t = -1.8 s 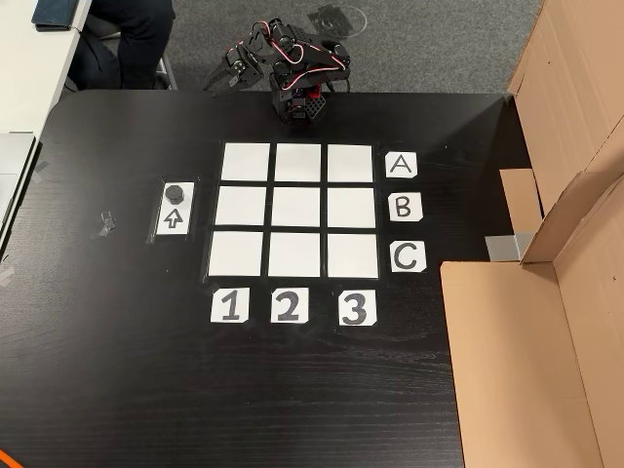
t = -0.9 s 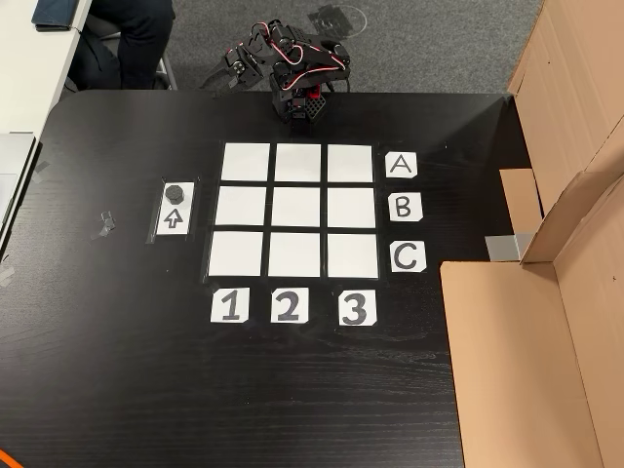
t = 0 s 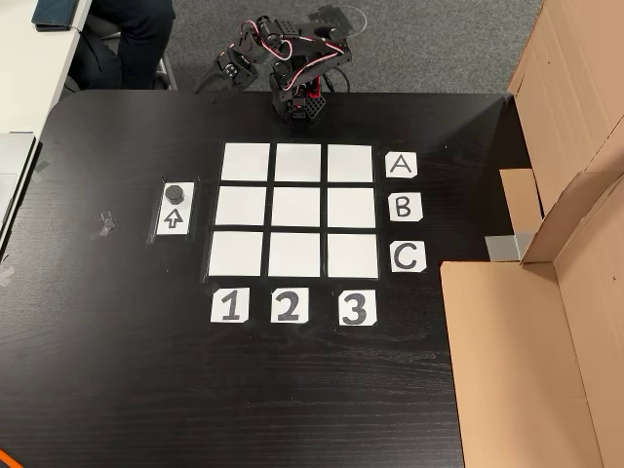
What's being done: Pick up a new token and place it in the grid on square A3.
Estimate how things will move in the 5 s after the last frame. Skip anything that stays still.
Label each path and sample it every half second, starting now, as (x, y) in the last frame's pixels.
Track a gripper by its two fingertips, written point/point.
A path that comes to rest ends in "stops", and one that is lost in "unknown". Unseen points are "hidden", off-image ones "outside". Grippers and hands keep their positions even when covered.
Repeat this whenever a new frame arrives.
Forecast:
gripper: (210, 102)/(199, 96) (199, 115)/(185, 113) (189, 140)/(174, 143) (189, 162)/(169, 172) (183, 176)/(163, 188) (189, 192)/(171, 205) (189, 194)/(170, 207) (184, 191)/(164, 203) (183, 192)/(166, 201) (183, 192)/(170, 200) (182, 193)/(171, 199)

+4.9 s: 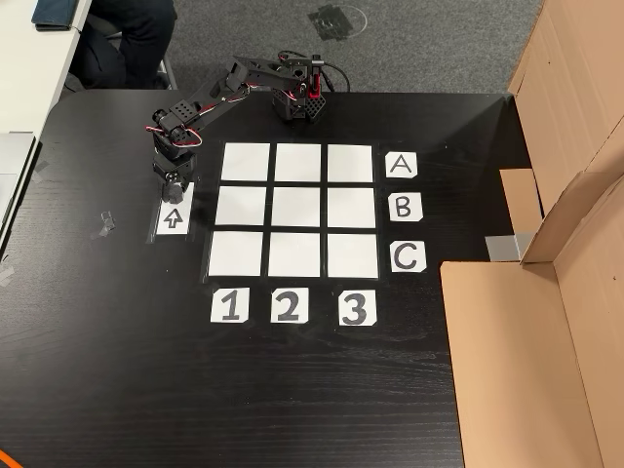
dark octagonal token: (174, 193) (200, 182) (226, 170) (252, 159) (305, 151) (340, 149) (348, 154) (349, 159) (350, 161) (353, 159) (352, 156)
gripper: (182, 193)/(171, 199) (182, 191)/(171, 197) (192, 178)/(182, 184) (254, 162)/(247, 169) (307, 151)/(307, 158) (342, 148)/(347, 155) (347, 152)/(352, 158) (346, 157)/(352, 164) (347, 160)/(352, 167) (350, 158)/(356, 164) (349, 156)/(355, 162)

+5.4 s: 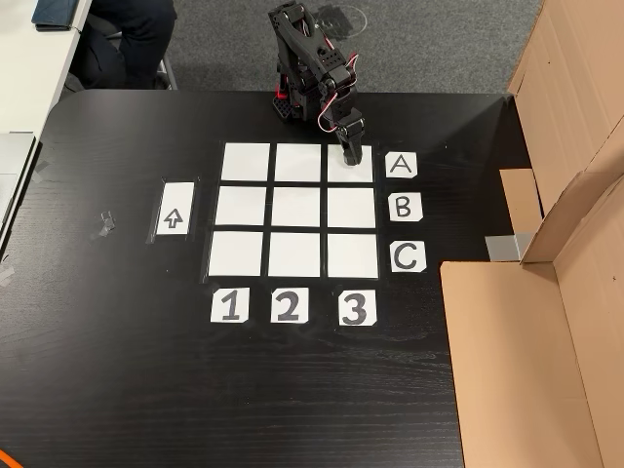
gripper: (349, 156)/(355, 161) (349, 156)/(355, 161) (349, 159)/(356, 165) (350, 161)/(356, 168) (349, 161)/(358, 171) (351, 159)/(366, 175) (363, 151)/(382, 164) (384, 145)/(403, 150) (398, 114)/(412, 104) (395, 63)/(399, 41) (388, 54)/(397, 36)

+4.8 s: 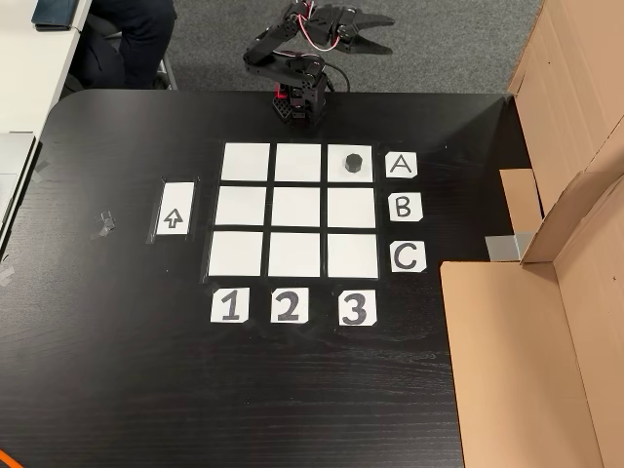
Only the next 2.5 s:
gripper: (393, 54)/(399, 34) (383, 58)/(393, 41) (380, 79)/(390, 71) (372, 101)/(377, 99) (370, 103)/(370, 103) (370, 103)/(370, 103)

